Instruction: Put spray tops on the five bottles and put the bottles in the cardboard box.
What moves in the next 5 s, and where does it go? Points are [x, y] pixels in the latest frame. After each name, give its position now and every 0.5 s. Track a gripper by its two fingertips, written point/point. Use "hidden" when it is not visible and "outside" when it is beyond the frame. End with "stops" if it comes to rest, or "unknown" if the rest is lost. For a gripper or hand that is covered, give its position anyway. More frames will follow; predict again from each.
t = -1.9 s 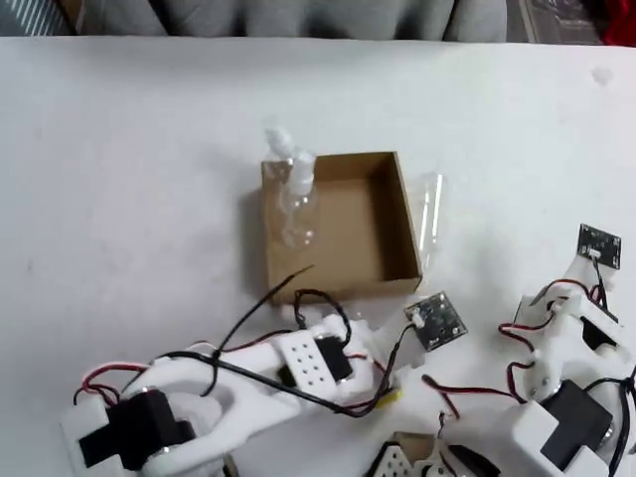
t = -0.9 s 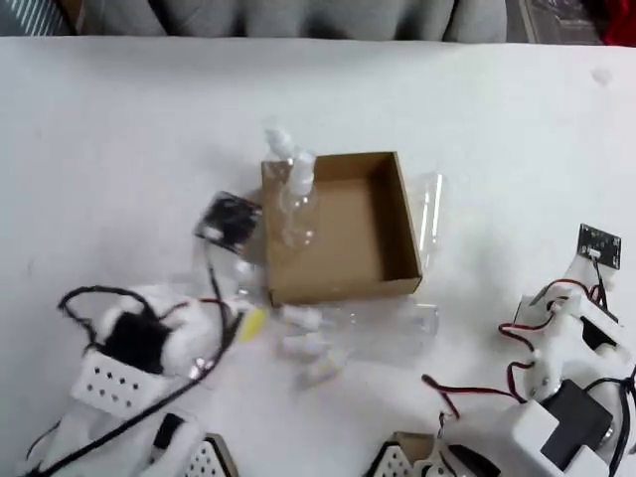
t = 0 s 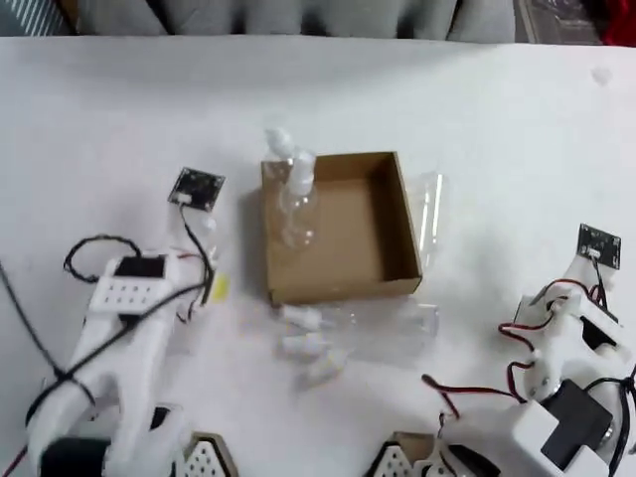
clear plastic bottle: [192, 295] [196, 289] [193, 291] [191, 296] [189, 296] [186, 289] [177, 294] stops
left gripper: [181, 279]/[224, 294] [189, 271]/[236, 289] [189, 269]/[234, 289] [186, 276]/[231, 297] [183, 276]/[225, 298] [180, 267]/[219, 288] [170, 269]/[210, 292] [169, 270]/[208, 296] [169, 271]/[214, 305] [166, 273]/[204, 302] [165, 273]/[201, 301]

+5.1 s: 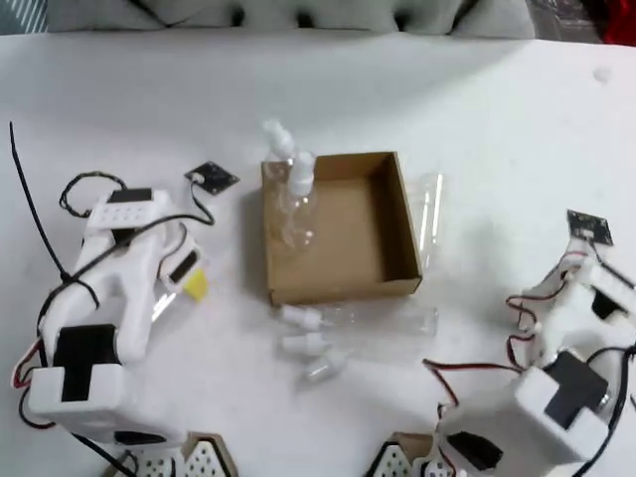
clear plastic bottle: [177, 293] [176, 290] [176, 290] [176, 290] [176, 290] [176, 290] [177, 290] [177, 289] [178, 289] [177, 280] [176, 271]
left gripper: [165, 273]/[201, 301] [163, 269]/[199, 297] [163, 269]/[198, 297] [163, 269]/[198, 297] [163, 269]/[198, 297] [163, 269]/[198, 297] [164, 269]/[198, 296] [164, 269]/[199, 296] [165, 269]/[200, 295] [166, 262]/[203, 289] [167, 255]/[206, 282]
right gripper: [536, 322]/[546, 326] [484, 291]/[496, 290] [367, 345]/[369, 330] [354, 356]/[354, 338] [342, 367]/[340, 346] [330, 378]/[326, 354] [339, 347]/[340, 329] [348, 317]/[354, 303] [358, 286]/[368, 278] [357, 265]/[368, 258] [356, 244]/[369, 237]

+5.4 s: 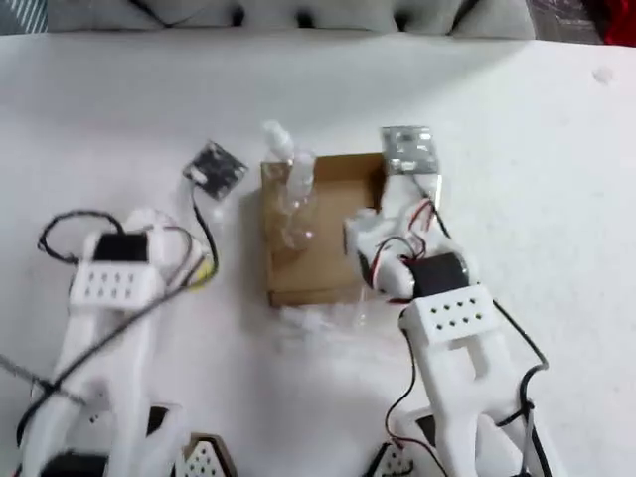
clear plastic bottle: [175, 263] [199, 280] [218, 296] [220, 303] [223, 307] [219, 304] stops
white spray top with tube: hidden hidden [385, 203] [391, 202] [383, 207] [382, 205] [372, 201] [363, 198] [356, 198] stops
left gripper: [168, 249]/[209, 277] [204, 257]/[237, 292] [234, 264]/[261, 305] [236, 272]/[264, 313] [237, 276]/[266, 317] [233, 273]/[262, 314] [233, 273]/[262, 313] [232, 272]/[261, 313] stops
right gripper: [356, 227]/[370, 221] [370, 204]/[384, 197] [385, 186]/[399, 178] [396, 185]/[411, 180] [385, 193]/[400, 188] [385, 191]/[400, 186] [374, 187]/[389, 180] [364, 186]/[379, 179] [356, 187]/[371, 180] [351, 188]/[366, 180] [350, 187]/[365, 178]

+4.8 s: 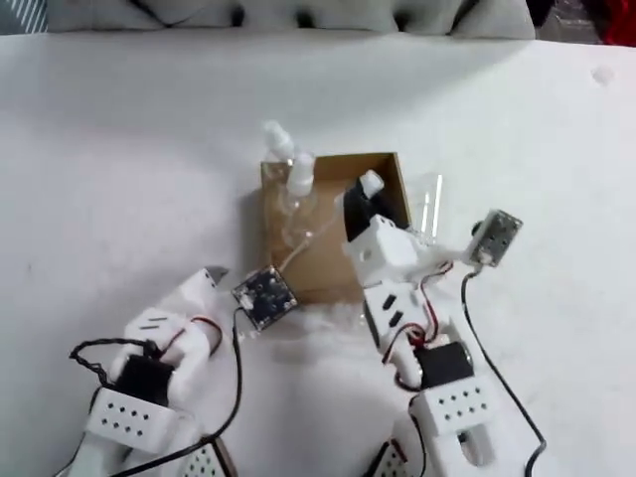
white spray top with tube: [350, 199] [354, 195] [349, 202] [324, 214] [338, 206] [354, 196] [362, 191] [349, 201] [324, 219] [299, 236] [283, 254]
right gripper: [348, 189]/[363, 180] [353, 185]/[368, 176] [347, 190]/[362, 180] [321, 201]/[335, 192] [335, 192]/[350, 183] [353, 180]/[368, 172] [362, 176]/[378, 167] [348, 187]/[364, 178] [321, 205]/[336, 198] [293, 223]/[307, 217] [275, 238]/[298, 234]

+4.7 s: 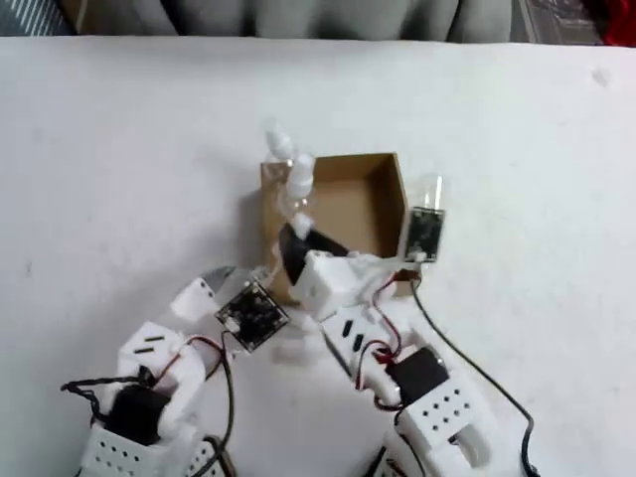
clear plastic bottle: [216, 306] [216, 306] [216, 306] [216, 306] [215, 306] [213, 306] [211, 306] [211, 306] [204, 289] [185, 250] [176, 230]
white spray top with tube: [289, 243] [279, 260] [275, 269] [277, 270] [275, 268] [270, 266] [264, 264] [262, 262] [231, 232] [163, 195] [131, 183]
left gripper: [236, 267]/[262, 309] [235, 267]/[262, 309] [235, 267]/[262, 309] [235, 267]/[262, 309] [233, 267]/[262, 308] [231, 266]/[261, 306] [229, 266]/[261, 304] [229, 265]/[260, 303] [204, 247]/[247, 270] [156, 219]/[205, 217] [135, 207]/[184, 195]
right gripper: [282, 231]/[296, 225] [269, 243]/[300, 239] [291, 239]/[334, 241] [313, 225]/[337, 225] [311, 225]/[318, 222] [302, 233]/[309, 230] [293, 241]/[300, 238] [287, 242]/[294, 239] [288, 239]/[295, 236] [267, 254]/[274, 250] [236, 279]/[244, 275]

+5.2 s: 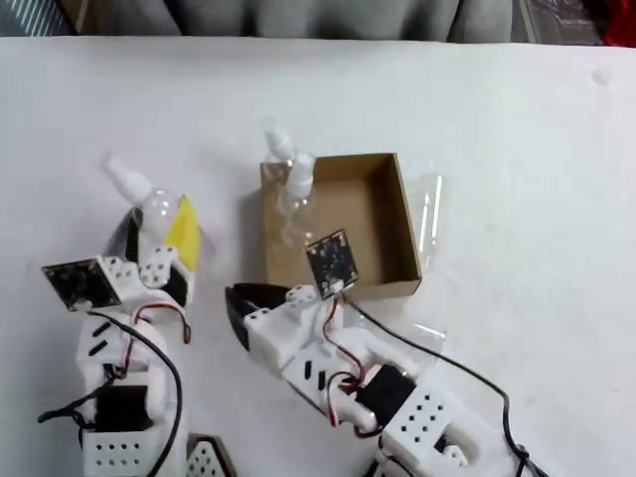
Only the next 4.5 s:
clear plastic bottle: [176, 230] [212, 238] [213, 238] [214, 239] [226, 249] [234, 250] [239, 241] [246, 233] [260, 227] [273, 224]
white spray top with tube: [130, 183] [184, 190] [186, 188] [189, 187] [198, 201] [205, 207] [208, 207] [216, 203] [238, 192] [260, 183]
left gripper: [135, 206]/[185, 194] [183, 216]/[233, 214] [185, 216]/[237, 214] [185, 215]/[238, 216] [192, 222]/[248, 224] [197, 223]/[256, 225] [199, 220]/[261, 220] [205, 213]/[269, 215] [226, 201]/[285, 209] [248, 192]/[305, 203]
right gripper: [226, 288]/[234, 284] [218, 301]/[226, 296] [220, 298]/[228, 293] [221, 297]/[229, 292] [227, 296]/[235, 291] [250, 289]/[259, 284] [283, 276]/[293, 272] [326, 253]/[335, 249] [377, 232]/[386, 228] [406, 235]/[416, 232]

